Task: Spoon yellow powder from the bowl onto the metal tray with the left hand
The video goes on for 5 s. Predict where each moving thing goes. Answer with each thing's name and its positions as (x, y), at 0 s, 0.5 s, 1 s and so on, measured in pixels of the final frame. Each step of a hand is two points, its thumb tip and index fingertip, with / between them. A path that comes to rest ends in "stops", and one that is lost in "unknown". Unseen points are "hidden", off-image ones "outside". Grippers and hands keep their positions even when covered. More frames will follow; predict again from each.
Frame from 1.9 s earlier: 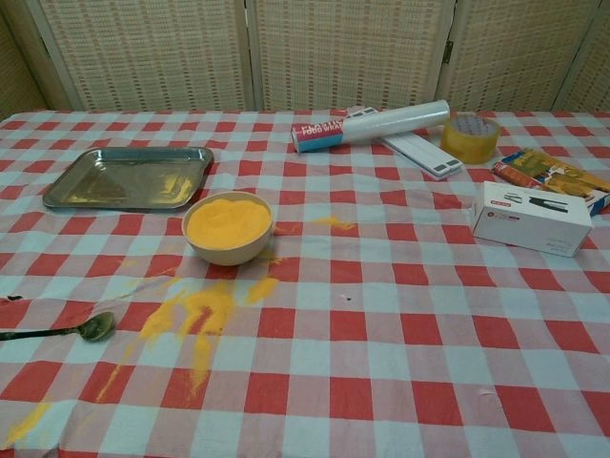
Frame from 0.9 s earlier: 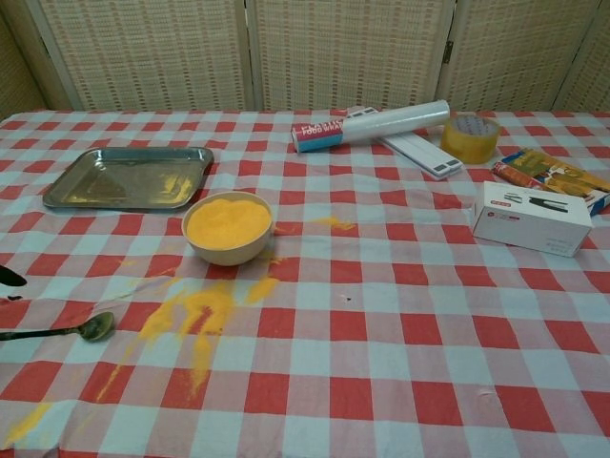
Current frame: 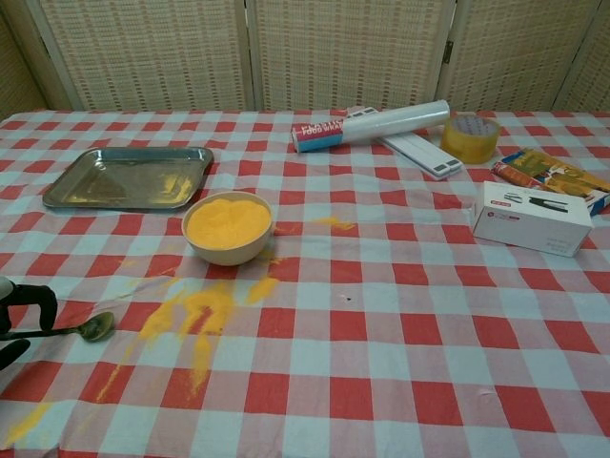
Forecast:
dark metal spoon: (59, 331) (59, 331) (59, 331) (58, 330) (52, 327) (34, 304) (36, 273) (105, 202) (175, 170) (223, 192) (218, 199)
left robot hand: (27, 343)/(47, 328) (46, 332)/(63, 317) (59, 337)/(74, 322) (69, 335)/(81, 325) (67, 333)/(74, 324) (56, 314)/(59, 306) (58, 283)/(61, 277) (118, 212)/(122, 205) (176, 179)/(182, 171) (214, 198)/(222, 189) (209, 204)/(217, 195)

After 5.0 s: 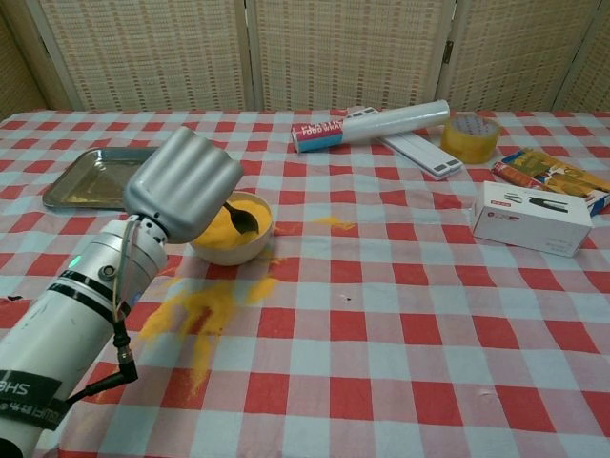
dark metal spoon: (218, 199) (210, 208) (207, 214) (207, 214) (207, 214) (207, 215) (199, 222) stops
left robot hand: (209, 204)/(217, 195) (198, 210)/(214, 198) (183, 218)/(232, 159) (179, 190)/(194, 173) (159, 203)/(187, 177) (153, 214)/(173, 198) (143, 223)/(158, 212) (145, 218)/(160, 205) (137, 221)/(153, 206) (136, 224)/(147, 213) (146, 222)/(156, 213)

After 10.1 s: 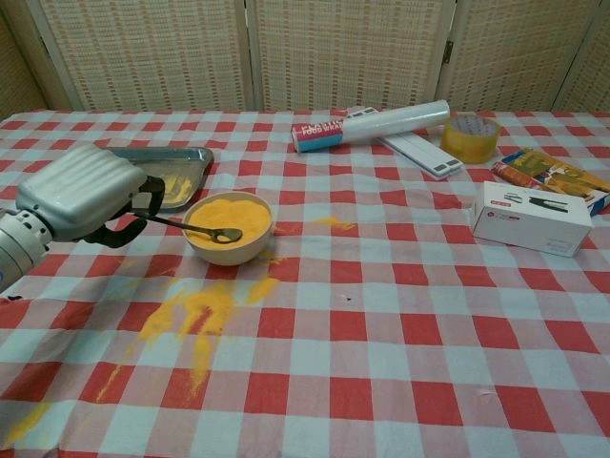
dark metal spoon: (192, 228) (190, 226) (187, 230) (185, 226) (188, 216) (190, 202) (186, 204) (184, 210) (187, 191) (179, 213) (180, 207)
left robot hand: (144, 221)/(152, 215) (144, 222)/(149, 216) (143, 220)/(148, 216) (142, 210)/(148, 205) (145, 197)/(151, 192) (147, 185)/(153, 180) (144, 182)/(150, 177) (144, 188)/(151, 182) (144, 169)/(151, 163) (133, 187)/(140, 182) (135, 182)/(142, 177)

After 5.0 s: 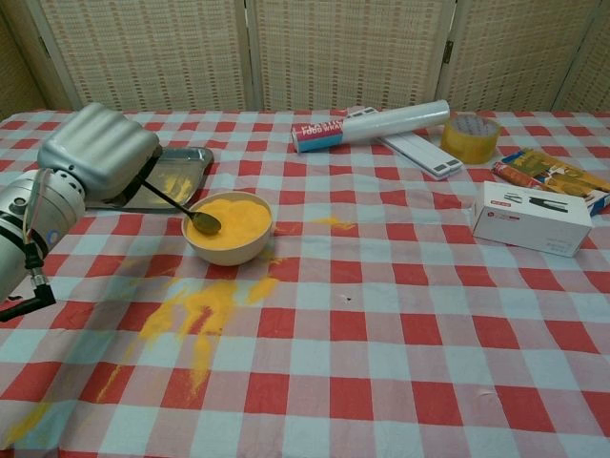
dark metal spoon: (180, 207) (187, 185) (189, 185) (193, 192) (193, 188) (192, 190) (192, 203) (186, 200) (180, 212) (180, 202) (187, 190)
left robot hand: (135, 182)/(142, 177) (141, 165)/(148, 159) (146, 165)/(153, 159) (149, 172)/(157, 165) (149, 164)/(155, 158) (151, 169)/(158, 162) (148, 182)/(155, 175) (141, 173)/(148, 168) (137, 185)/(144, 180) (141, 178)/(148, 172) (145, 166)/(152, 161)

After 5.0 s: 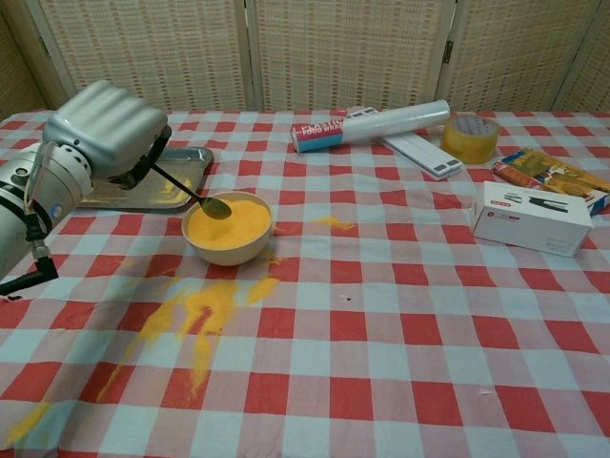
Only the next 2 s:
dark metal spoon: (187, 190) (179, 183) (157, 122) (145, 133) (144, 163)
left robot hand: (145, 166)/(152, 161) (134, 161)/(141, 156) (114, 111)/(121, 104) (105, 125)/(111, 119) (104, 154)/(113, 147)

